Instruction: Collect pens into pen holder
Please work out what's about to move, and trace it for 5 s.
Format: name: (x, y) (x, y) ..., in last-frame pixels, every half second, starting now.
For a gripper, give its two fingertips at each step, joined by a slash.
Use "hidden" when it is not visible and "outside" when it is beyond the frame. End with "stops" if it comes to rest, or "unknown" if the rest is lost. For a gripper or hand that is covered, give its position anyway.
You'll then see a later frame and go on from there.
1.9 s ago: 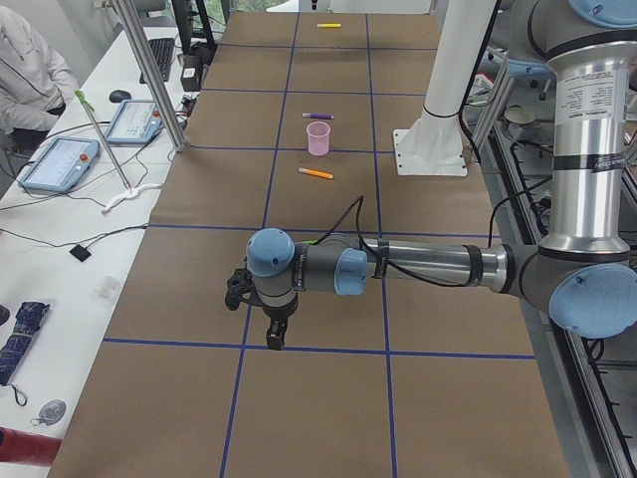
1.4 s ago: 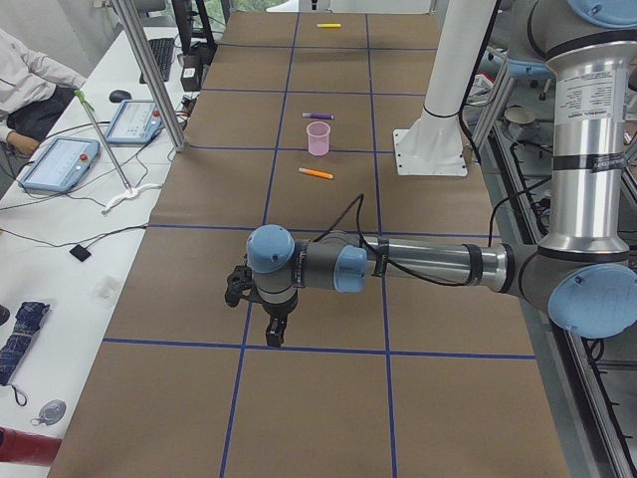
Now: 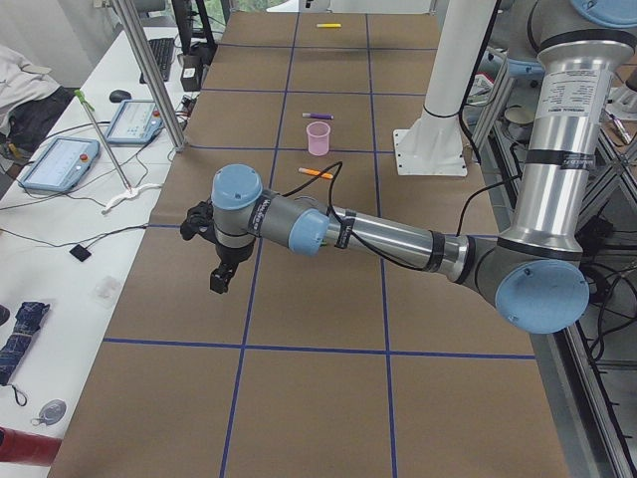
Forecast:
robot's right gripper: (306, 9)/(303, 0) (316, 19)/(313, 10) (322, 23)/(321, 14) (322, 26)/(322, 18) (324, 26)/(324, 20) (323, 26)/(323, 21) stops

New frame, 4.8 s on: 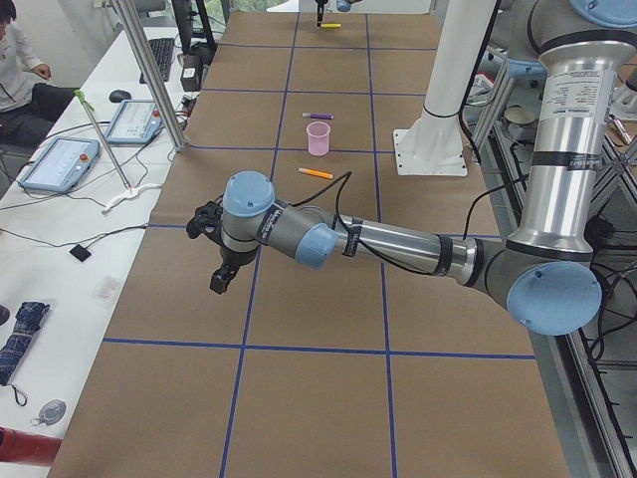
yellow pen: (328, 26) (328, 26) (328, 26) (321, 23) (306, 17) (292, 11) (286, 29) (282, 51) (284, 74) (296, 98) (305, 115)
robot's left gripper: (222, 289)/(244, 261) (222, 289)/(244, 261) (221, 288)/(243, 261) (221, 288)/(243, 261) (222, 289)/(244, 262) (222, 288)/(244, 260) (219, 276)/(243, 251) (224, 261)/(250, 240) (228, 255)/(253, 234) stops
robot's right gripper: (320, 28)/(320, 25) (321, 28)/(321, 25) (323, 29)/(323, 26) (323, 28)/(323, 27) (308, 22)/(308, 20) (286, 11)/(286, 9) (272, 21)/(271, 20) (267, 38)/(266, 37) (275, 70)/(274, 68) (289, 95)/(288, 94) (301, 112)/(300, 110)

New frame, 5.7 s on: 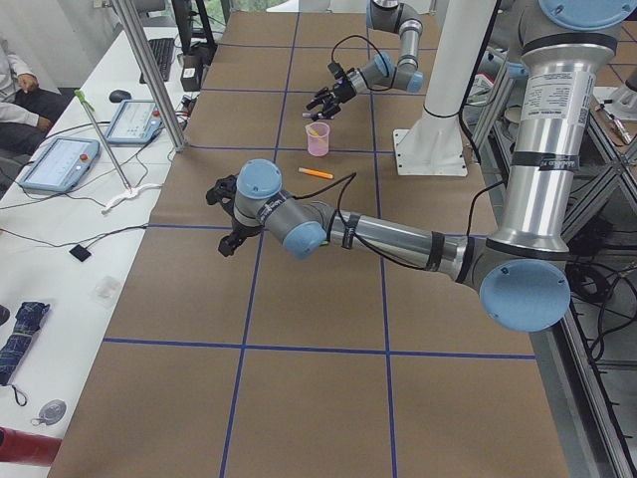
green pen: (308, 244) (308, 244) (308, 244) (308, 244) (308, 244) (307, 245) (307, 242) (305, 203) (304, 165) (305, 132) (310, 118)
robot's left gripper: (230, 252)/(255, 231) (248, 249)/(265, 224) (270, 256)/(279, 232) (291, 257)/(295, 234) (299, 256)/(301, 238) (300, 250)/(300, 244) (297, 243)/(298, 239) (280, 197)/(282, 194) (289, 149)/(292, 146) (306, 113)/(309, 110) (304, 110)/(307, 107)
robot's right gripper: (310, 120)/(306, 110) (291, 113)/(287, 103) (272, 91)/(272, 81) (264, 57)/(265, 48) (264, 46)/(264, 38) stops

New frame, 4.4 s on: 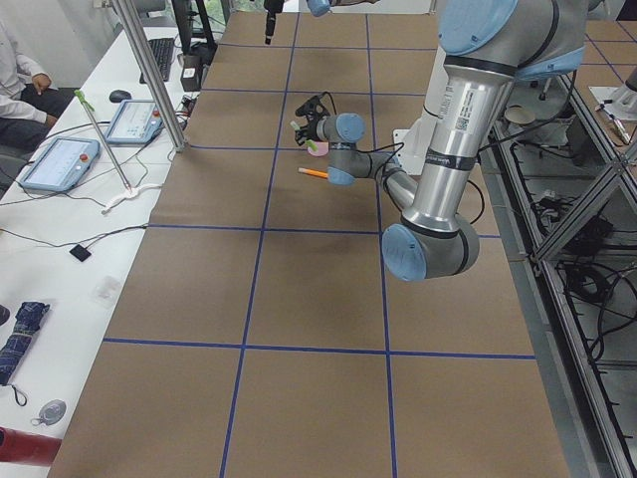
green pen: (304, 136) (309, 122) (311, 116) (312, 121) (315, 128) (317, 135) hidden hidden hidden hidden hidden
robot's left gripper: (305, 119)/(308, 117) (304, 109)/(307, 107) (304, 110)/(307, 107) (302, 111)/(312, 104) (299, 115)/(316, 102) (294, 130)/(311, 119) (281, 147)/(299, 133) (275, 159)/(292, 141) stops
robot's right gripper: (267, 46)/(267, 38) (267, 46)/(267, 37) (267, 46)/(267, 37) (267, 46)/(267, 37) (267, 46)/(267, 37) (270, 50)/(271, 41) (282, 73)/(284, 63) (299, 99)/(304, 88) (312, 115)/(315, 106) (315, 119)/(317, 111) (315, 121)/(316, 114)

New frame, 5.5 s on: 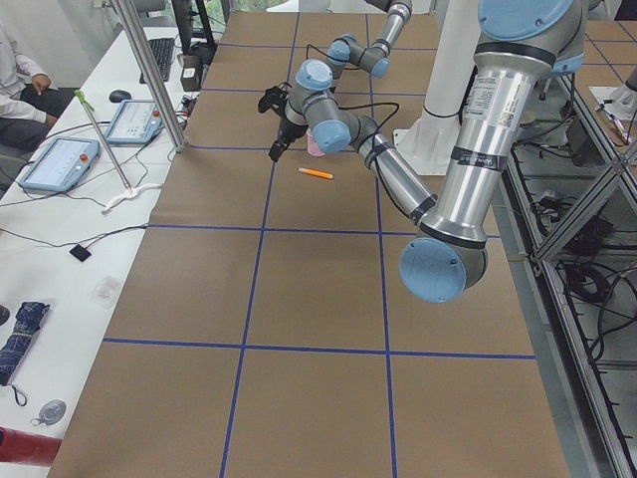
robot's left gripper: (274, 160)/(290, 142) (274, 162)/(290, 145) (274, 168)/(289, 150) (273, 171)/(288, 153) (272, 172)/(288, 154) (272, 172)/(288, 154) (274, 172)/(289, 154) (288, 170)/(301, 152) (296, 166)/(304, 148) (299, 173)/(307, 156) (305, 174)/(311, 163)
robot's right gripper: (315, 120)/(315, 117) (306, 111)/(307, 109) (290, 100)/(291, 98) (295, 102)/(295, 100) (304, 111)/(304, 108) (305, 117)/(305, 113) (305, 117)/(307, 105) (288, 105)/(292, 93) (275, 78)/(278, 67) (272, 57)/(272, 47) (273, 50)/(272, 40)

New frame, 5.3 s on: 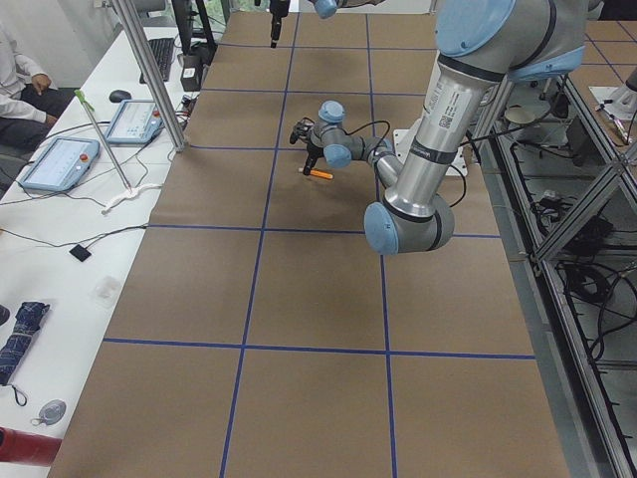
orange pen: (316, 173) (313, 163) (311, 153) (309, 138) (306, 120) (308, 117) (313, 123) (319, 128) stops
robot's left gripper: (305, 176)/(311, 166) (307, 174)/(309, 170) (305, 165)/(306, 163) (302, 129)/(304, 126) (296, 109)/(299, 106) (298, 109)/(300, 107) (300, 111)/(303, 108) (296, 117)/(310, 100) (288, 129)/(303, 113) (266, 158)/(281, 141) (247, 200)/(265, 182)
robot's right gripper: (273, 50)/(272, 40) (273, 50)/(272, 40) (273, 50)/(272, 40) (272, 49)/(272, 39) (272, 49)/(272, 39) (272, 48)/(272, 39) (272, 48)/(272, 39) (271, 47)/(271, 37) (269, 37)/(268, 28) (274, 20)/(272, 11) (290, 12)/(287, 3)

